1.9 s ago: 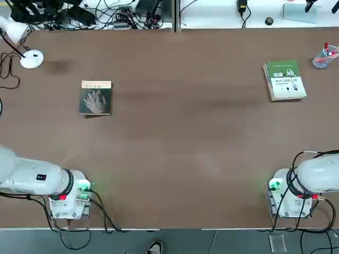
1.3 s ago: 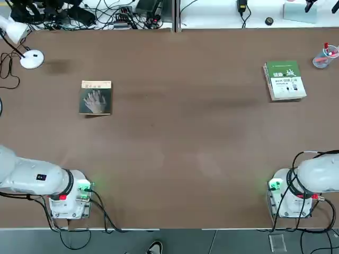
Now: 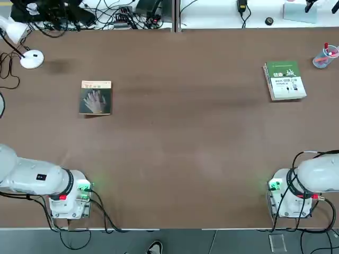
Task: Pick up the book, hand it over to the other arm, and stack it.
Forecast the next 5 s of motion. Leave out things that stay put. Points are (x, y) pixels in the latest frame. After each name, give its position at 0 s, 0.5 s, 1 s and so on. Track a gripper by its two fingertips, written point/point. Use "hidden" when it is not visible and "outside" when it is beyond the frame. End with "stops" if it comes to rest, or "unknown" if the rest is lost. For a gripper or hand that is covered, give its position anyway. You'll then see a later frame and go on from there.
left gripper: (60, 29)/(79, 30) (62, 44)/(80, 45) (64, 58)/(81, 60) (66, 71)/(83, 73) (68, 80)/(84, 81) (71, 87)/(87, 87) (70, 92)/(84, 92) (71, 97)/(84, 97) (72, 103)/(84, 102) stops

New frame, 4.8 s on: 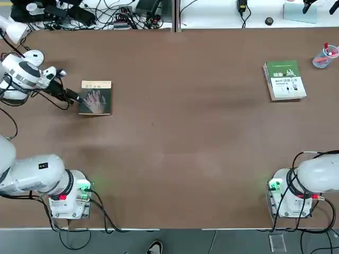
left gripper: (73, 104)/(85, 103) (75, 103)/(85, 101) (76, 103)/(86, 100) (78, 102)/(87, 99) (80, 101)/(87, 98) (80, 100)/(88, 96) (82, 100)/(88, 95) (83, 99)/(89, 95) (85, 99)/(89, 95) (87, 98)/(89, 95) (88, 97)/(89, 95)

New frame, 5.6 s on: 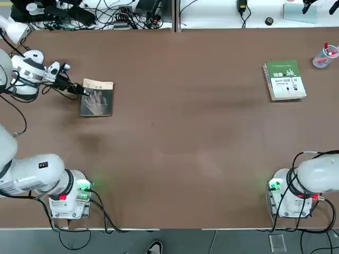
dark book with hand on cover: (97, 98) (97, 98) (98, 93) (99, 89) (105, 77) (115, 64) (130, 53) (145, 43) (159, 38) (171, 36) (183, 37)
left gripper: (88, 97)/(90, 95) (88, 97)/(90, 95) (89, 91)/(91, 89) (89, 86)/(91, 84) (95, 72)/(96, 71) (104, 58)/(106, 57) (119, 47)/(121, 45) (134, 37)/(136, 35) (147, 31)/(149, 29) (158, 29)/(160, 27) (170, 30)/(172, 28)
right gripper: (304, 13)/(331, 14) (304, 13)/(331, 14) (304, 13)/(331, 14) (304, 13)/(331, 14) (304, 13)/(331, 14) (304, 13)/(330, 14) (303, 13)/(330, 14) (302, 13)/(328, 14) (298, 10)/(321, 14) (295, 6)/(313, 15) (289, 8)/(302, 22)

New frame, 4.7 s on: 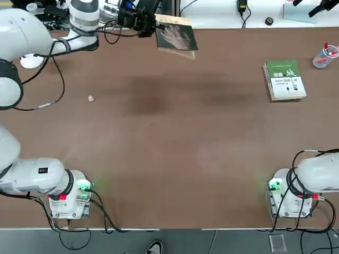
dark book with hand on cover: (176, 36) (188, 37) (197, 39) (203, 41) (208, 42) (211, 41) (213, 40) (214, 38) (219, 39) (227, 42) (230, 43)
left gripper: (163, 29)/(165, 27) (175, 31)/(176, 29) (184, 33)/(185, 31) (190, 34)/(192, 32) (195, 35)/(197, 33) (198, 34)/(200, 32) (201, 33)/(202, 31) (201, 32)/(203, 30) (207, 33)/(208, 31) (215, 36)/(217, 34) (218, 37)/(220, 35)
right gripper: (294, 5)/(310, 16) (286, 11)/(296, 26) (282, 15)/(288, 33) (282, 19)/(284, 38) (279, 21)/(277, 41) (271, 21)/(268, 40) (263, 20)/(258, 40) (260, 22)/(255, 41) (254, 19)/(249, 39) (251, 19)/(246, 39) (251, 21)/(247, 40)

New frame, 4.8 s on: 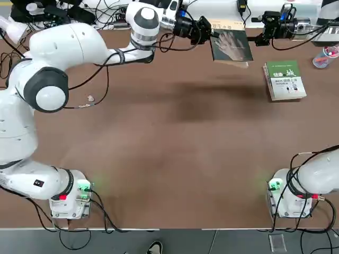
dark book with hand on cover: (230, 43) (231, 43) (232, 44) (234, 44) (235, 44) (237, 44) (238, 44) (238, 44) (238, 44) (239, 44) (242, 44)
left gripper: (218, 37)/(219, 35) (218, 37)/(220, 35) (220, 37)/(221, 35) (222, 38)/(223, 36) (223, 38)/(225, 36) (224, 39)/(226, 36) (225, 39)/(226, 36) (225, 39)/(227, 36) (226, 39)/(227, 36) (226, 39)/(228, 37) (225, 41)/(228, 35)
right gripper: (252, 20)/(247, 39) (250, 23)/(248, 41) (248, 26)/(249, 44) (246, 29)/(250, 47) (247, 31)/(251, 48) (247, 33)/(252, 50) (246, 35)/(253, 51) (245, 39)/(251, 50) (242, 43)/(247, 48) (242, 44)/(245, 46) (245, 44)/(246, 46)

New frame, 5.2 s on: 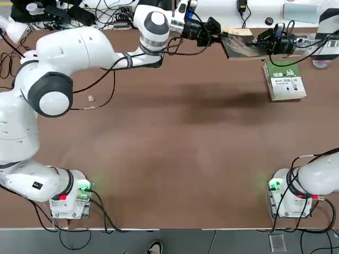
dark book with hand on cover: (244, 44) (250, 40) (261, 40) (276, 44) (287, 50) (293, 57) (296, 62) (298, 67) (299, 67) (300, 67) (300, 72)
left gripper: (225, 43)/(228, 34) (219, 41)/(228, 27) (210, 35)/(222, 21) (191, 35)/(204, 24) (163, 36)/(178, 30) (140, 34)/(156, 33) (121, 32)/(138, 32) (101, 30)/(119, 30) (80, 30)/(98, 31) (59, 31)/(78, 33) (56, 34)/(76, 37)
right gripper: (246, 43)/(247, 46) (253, 38)/(255, 40) (266, 36)/(267, 39) (280, 40)/(282, 42) (292, 48)/(293, 50) (298, 55)/(299, 57) (300, 59)/(302, 62) (302, 64)/(304, 66) (304, 65)/(305, 67) (305, 65)/(307, 67) (304, 71)/(306, 73)

